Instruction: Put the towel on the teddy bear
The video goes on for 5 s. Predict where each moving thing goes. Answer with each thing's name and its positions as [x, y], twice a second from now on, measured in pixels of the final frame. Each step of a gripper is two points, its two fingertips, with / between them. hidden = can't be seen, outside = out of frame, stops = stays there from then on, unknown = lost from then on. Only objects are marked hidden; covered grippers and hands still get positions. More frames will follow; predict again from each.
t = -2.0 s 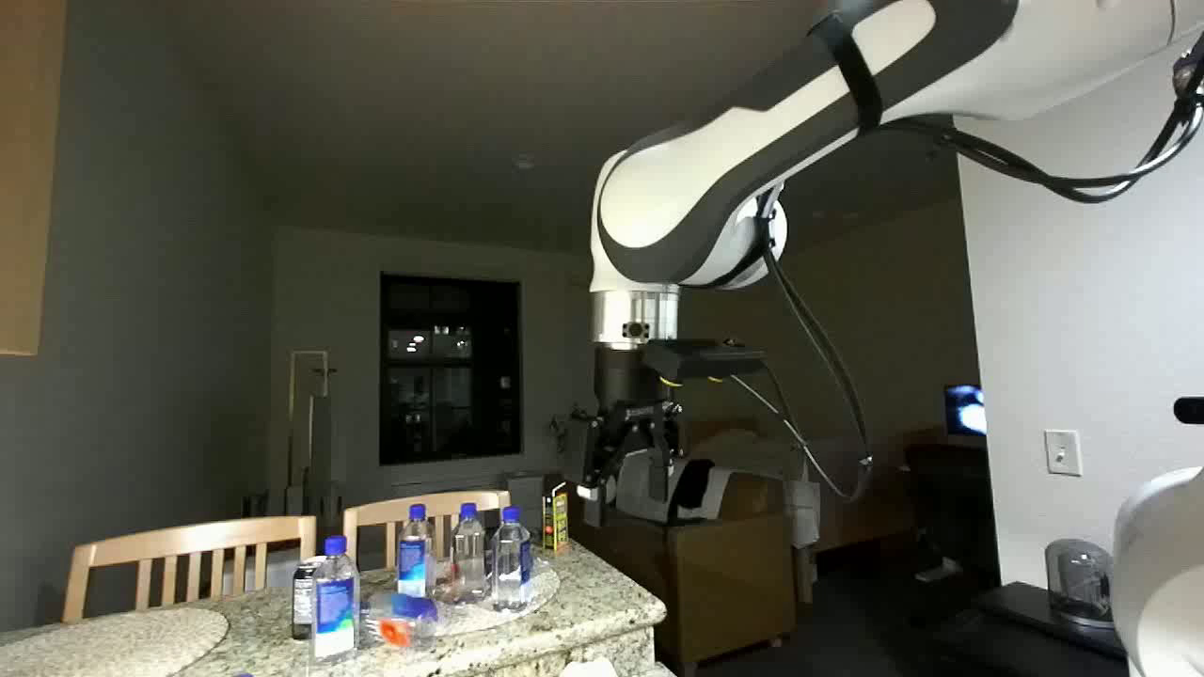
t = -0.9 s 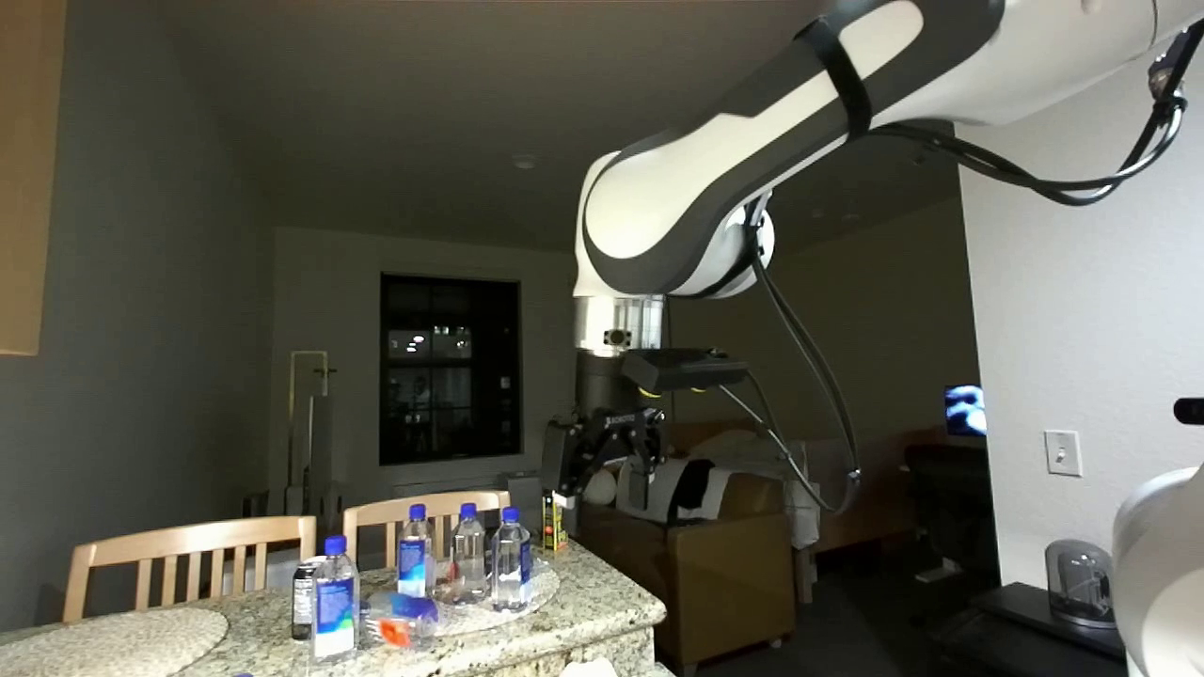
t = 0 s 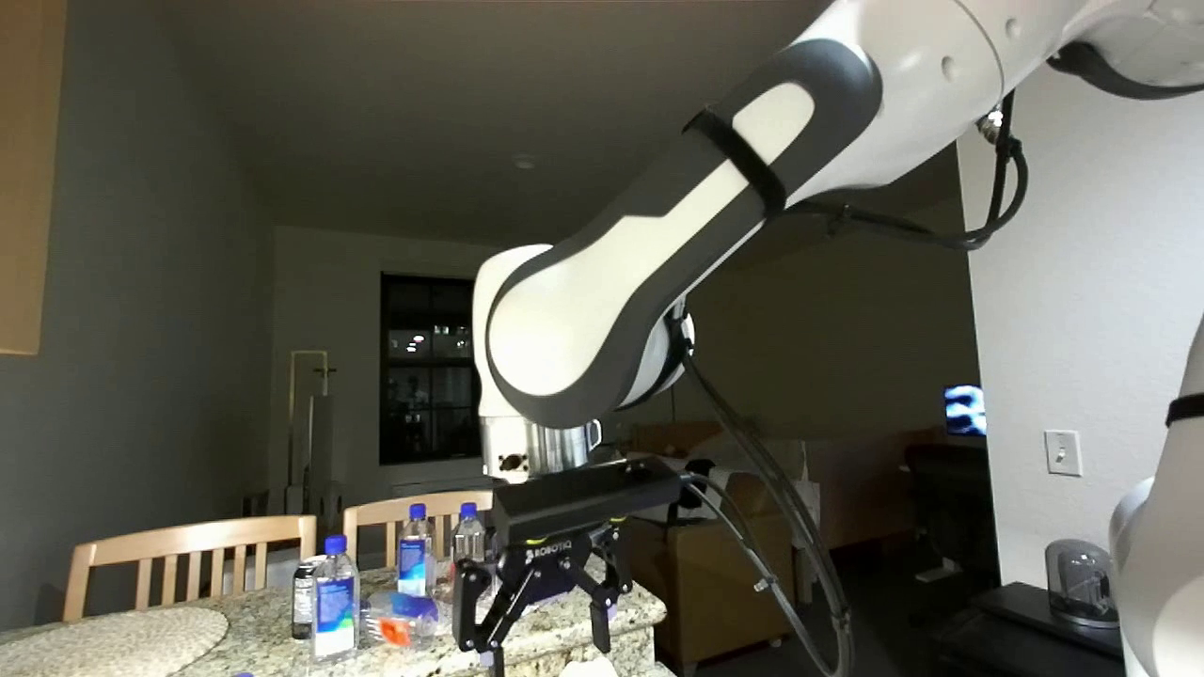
gripper: [599, 647]/outside outside outside outside outside outside outside outside outside outside outside

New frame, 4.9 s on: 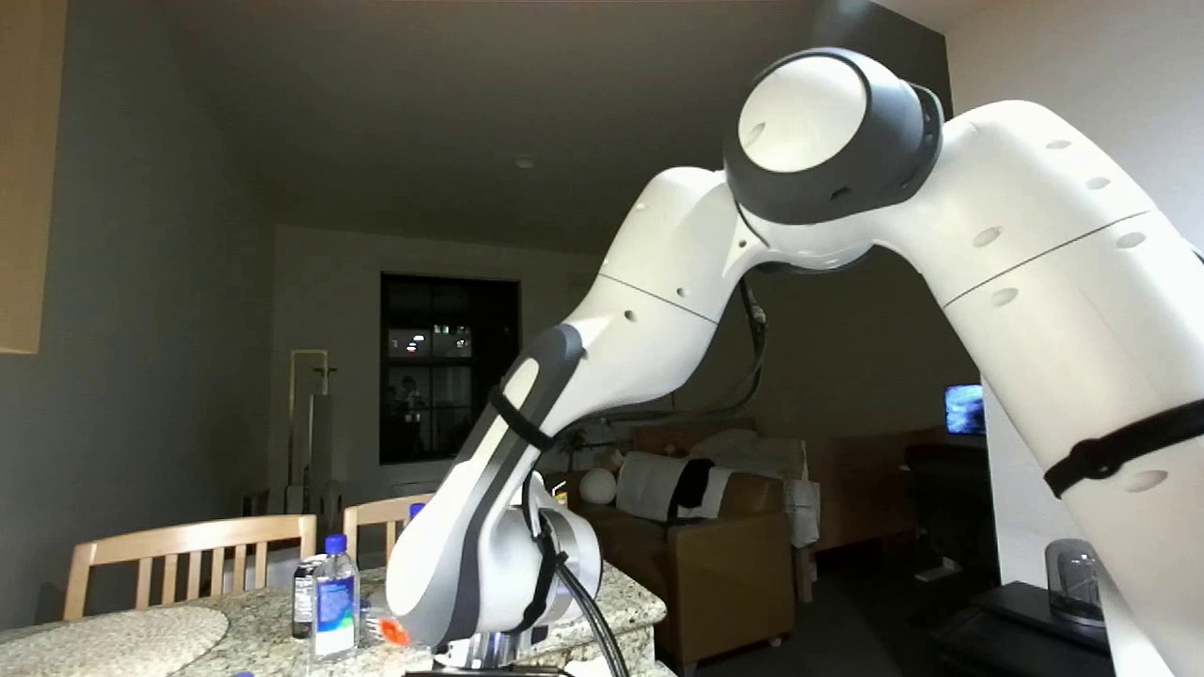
gray towel: hidden hidden [410, 660] [420, 642] [463, 624] [491, 614] [519, 604] [549, 596] [586, 596] [618, 607] [632, 634]
gripper: outside outside [426, 666]/[417, 668] [440, 609]/[433, 610] [484, 579]/[478, 580] [512, 532]/[506, 533] [545, 550]/[539, 551] [574, 523]/[568, 524] [612, 513]/[606, 513] [648, 550]/[642, 551] [675, 613]/[669, 614]

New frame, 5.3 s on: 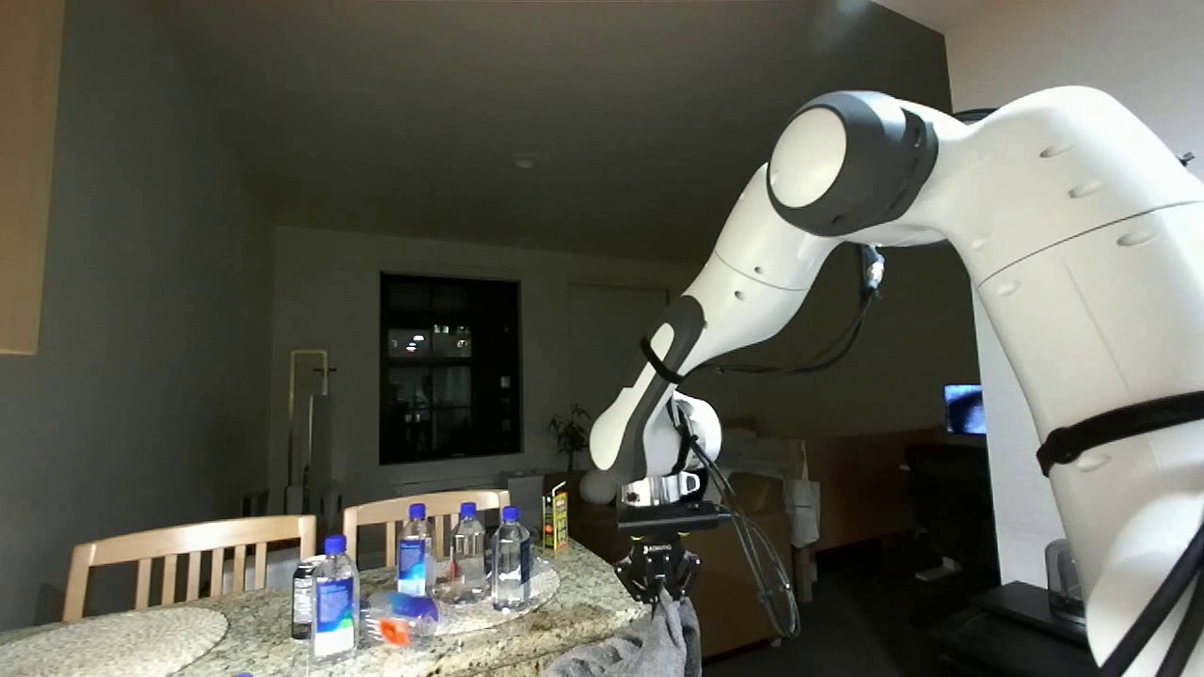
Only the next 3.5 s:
gripper: [670, 626]/[658, 628] [664, 610]/[624, 616] [659, 588]/[604, 597] [624, 582]/[567, 592] [574, 576]/[507, 589] [587, 571]/[515, 598] [593, 538]/[524, 562] [600, 552]/[533, 572]

